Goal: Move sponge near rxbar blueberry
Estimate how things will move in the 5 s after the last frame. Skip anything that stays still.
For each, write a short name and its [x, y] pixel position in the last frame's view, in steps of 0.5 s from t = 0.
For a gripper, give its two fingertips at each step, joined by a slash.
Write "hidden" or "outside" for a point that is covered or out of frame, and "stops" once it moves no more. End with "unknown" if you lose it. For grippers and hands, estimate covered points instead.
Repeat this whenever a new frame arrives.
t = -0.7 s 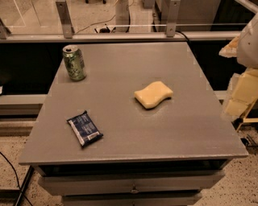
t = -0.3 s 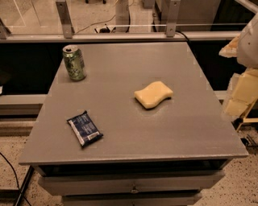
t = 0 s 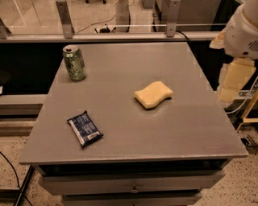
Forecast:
yellow sponge: [154, 95] [154, 95] [154, 95] [153, 94] [153, 93] [146, 90] [140, 87] [130, 88] [116, 100] [104, 110] [102, 111]
robot gripper: [223, 106]/[210, 47] [194, 97]/[175, 50] [174, 101]/[149, 60] [163, 106]/[139, 73] [161, 104]/[149, 84] [155, 100]/[142, 80] [148, 97]/[136, 76] [139, 98]/[126, 78] [124, 109]/[111, 90] [113, 118]/[100, 99] [114, 121]/[95, 97]

